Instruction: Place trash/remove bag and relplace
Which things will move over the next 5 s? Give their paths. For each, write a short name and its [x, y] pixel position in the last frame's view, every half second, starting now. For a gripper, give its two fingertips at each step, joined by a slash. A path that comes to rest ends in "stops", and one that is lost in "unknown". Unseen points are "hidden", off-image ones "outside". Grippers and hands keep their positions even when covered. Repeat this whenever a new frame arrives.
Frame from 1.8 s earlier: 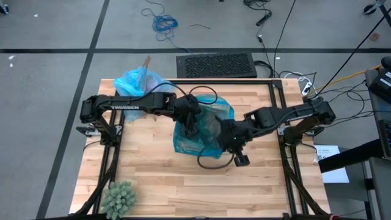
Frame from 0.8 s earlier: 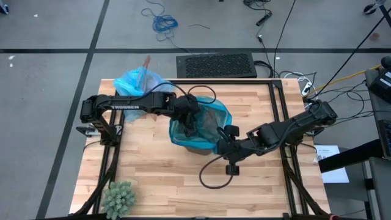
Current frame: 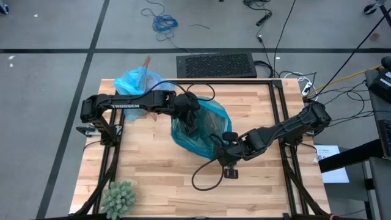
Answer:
teal plastic bin liner: [201, 127] [201, 128] [201, 128] [201, 127] [198, 128] [194, 130] [189, 130] [185, 131] [182, 131] [183, 131] [186, 132]
small brown trash bin: [201, 128] [201, 129] [201, 129] [200, 129] [196, 131] [192, 133] [188, 133] [184, 133] [182, 133] [183, 133] [186, 134]
robot's left gripper: [195, 117]/[195, 117] [195, 117]/[195, 117] [197, 117]/[197, 117] [198, 119]/[198, 119] [197, 125]/[197, 125] [194, 119]/[194, 119] [189, 115]/[189, 115] [180, 111]/[180, 111] [179, 110]/[179, 110] [178, 105]/[178, 105] [176, 103]/[176, 103]
robot's right gripper: [220, 160]/[220, 158] [225, 152]/[226, 141] [220, 114]/[224, 106] [224, 102]/[225, 102] [220, 112]/[220, 112] [220, 117]/[220, 117] [218, 115]/[218, 114] [207, 119]/[207, 114] [193, 125]/[193, 125] [194, 134]/[194, 134] [203, 139]/[203, 139]

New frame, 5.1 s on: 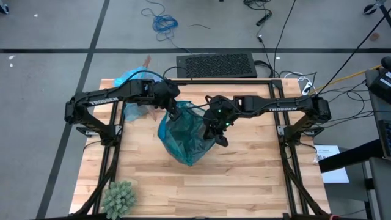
teal plastic bin liner: [186, 132] [186, 134] [186, 138] [188, 139] [188, 139] [189, 140] [191, 139] stops
small brown trash bin: [186, 134] [186, 136] [186, 139] [187, 139] [188, 140] [188, 141] [189, 142] [192, 138] stops
robot's left gripper: [176, 103]/[176, 103] [177, 109]/[177, 109] [171, 121]/[171, 121] [170, 130]/[170, 130] [163, 147]/[163, 147] [159, 148]/[159, 148] [165, 148]/[165, 148] [168, 147]/[168, 147] [167, 139]/[167, 139] [159, 129]/[159, 129] [150, 137]/[150, 137]
robot's right gripper: [204, 139]/[204, 139] [201, 135]/[201, 135] [198, 130]/[198, 130] [195, 130]/[195, 130] [190, 134]/[190, 134] [193, 136]/[193, 136] [203, 135]/[203, 135] [198, 130]/[198, 130] [192, 140]/[192, 140] [185, 148]/[185, 148] [193, 133]/[193, 133]

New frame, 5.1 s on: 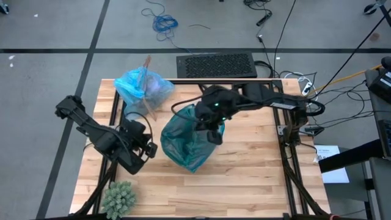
teal plastic bin liner: [192, 137] [200, 137] [207, 137] [208, 137] [208, 137] [208, 137] [208, 137] [209, 137] [210, 134] [212, 133] [214, 130]
small brown trash bin: [192, 138] [200, 138] [207, 139] [208, 139] [208, 139] [208, 139] [208, 139] [208, 138] [210, 135] [212, 134] [213, 132]
robot's left gripper: [152, 136]/[152, 136] [168, 136]/[168, 136] [182, 132]/[182, 132] [184, 130]/[184, 130] [184, 130]/[184, 130] [184, 130]/[184, 130] [179, 126]/[179, 126] [160, 108]/[160, 108] stops
robot's right gripper: [195, 131]/[195, 131] [199, 131]/[199, 131] [204, 134]/[204, 134] [202, 140]/[202, 140] [200, 140]/[200, 140] [204, 139]/[204, 139] [201, 142]/[201, 142] [204, 138]/[204, 138] stops

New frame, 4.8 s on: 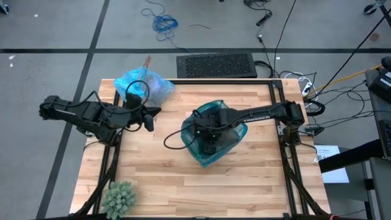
robot's left gripper: [161, 109]/[161, 109] [162, 110]/[162, 110] [162, 111]/[162, 111] [162, 111]/[162, 111] [163, 112]/[163, 112] [163, 112]/[163, 112] [178, 115]/[178, 115] [183, 118]/[183, 118] [185, 113]/[185, 113] [187, 114]/[187, 114] [191, 114]/[191, 114]
robot's right gripper: [206, 139]/[206, 139] [207, 136]/[207, 136] [203, 134]/[203, 134] [198, 130]/[198, 129] [205, 137]/[205, 136] [201, 138]/[201, 135] [207, 104]/[207, 104] [217, 100]/[217, 100] [219, 95]/[219, 95] [220, 102]/[220, 102] [216, 103]/[216, 103]

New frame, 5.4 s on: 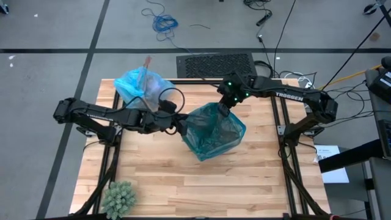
teal plastic bin liner: [213, 131] [212, 131] [215, 129] [219, 126] [224, 124] [224, 126] [220, 130] [216, 133] [213, 135] [210, 137] [208, 140]
small brown trash bin: [213, 131] [212, 132] [216, 132] [220, 129] [224, 126] [224, 127] [219, 131] [216, 134] [213, 136] [210, 138] [208, 141]
robot's left gripper: [188, 116]/[188, 116] [190, 116]/[190, 116] [189, 116]/[189, 116] [190, 117]/[190, 117] [192, 116]/[192, 116] [191, 111]/[191, 111] [192, 114]/[192, 114] [183, 109]/[183, 109] stops
robot's right gripper: [216, 107]/[216, 107] [217, 109]/[217, 109] [217, 101]/[217, 101] [226, 94]/[226, 94] [234, 100]/[234, 100] [246, 105]/[246, 105] [237, 119]/[237, 119] [226, 121]/[226, 121] [242, 119]/[242, 119] [239, 127]/[239, 127] [243, 129]/[243, 129]

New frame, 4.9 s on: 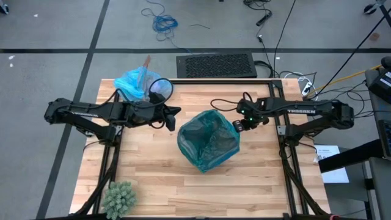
teal plastic bin liner: [208, 140] [208, 140] [208, 140] [209, 140] [209, 141] [209, 141] [209, 141] [210, 140] [210, 140] [208, 138] [200, 128]
small brown trash bin: [208, 141] [208, 141] [208, 141] [208, 141] [208, 141] [208, 141] [208, 141] [208, 141] [209, 141] [207, 139] [200, 130]
robot's left gripper: [181, 109]/[181, 109] [181, 109]/[181, 109] [181, 110]/[181, 110] [181, 111]/[181, 111] [181, 112]/[181, 112] [175, 106]/[175, 106] [171, 105]/[171, 105] [168, 103]/[168, 103] [167, 115]/[167, 115] [160, 113]/[160, 113] [159, 114]/[159, 114]
robot's right gripper: [242, 129]/[242, 129] [241, 128]/[241, 128] [238, 115]/[238, 115] [238, 133]/[238, 133] [235, 124]/[235, 124] [214, 131]/[214, 131] [220, 135]/[220, 135] [219, 135]/[219, 135] [229, 148]/[229, 148] [213, 175]/[213, 175] [187, 157]/[187, 157]

